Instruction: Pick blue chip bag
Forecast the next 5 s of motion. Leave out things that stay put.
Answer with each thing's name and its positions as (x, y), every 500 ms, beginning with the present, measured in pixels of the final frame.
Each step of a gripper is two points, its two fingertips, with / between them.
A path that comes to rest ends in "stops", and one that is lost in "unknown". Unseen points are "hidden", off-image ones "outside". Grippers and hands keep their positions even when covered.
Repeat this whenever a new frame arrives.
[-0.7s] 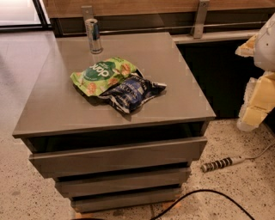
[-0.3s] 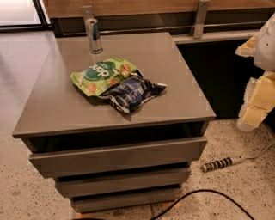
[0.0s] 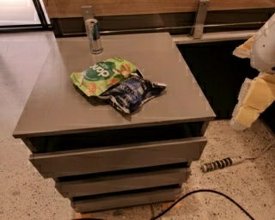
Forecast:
blue chip bag: (131, 92) (131, 92) (131, 92) (131, 92) (131, 92) (131, 92) (129, 89) (128, 86) (129, 81) (133, 73) (136, 65)
green chip bag: (103, 76) (103, 76) (103, 76) (103, 76) (103, 76) (103, 76) (101, 75) (99, 74) stops
robot gripper: (235, 127)/(233, 53) (202, 120)/(210, 56) (184, 116)/(197, 59) (173, 115)/(188, 62) (162, 112)/(180, 64) (151, 108)/(171, 66) (144, 101)/(159, 72) (141, 92)/(149, 76) (144, 85)/(149, 75) (148, 73)/(153, 65) (152, 65)/(156, 57)

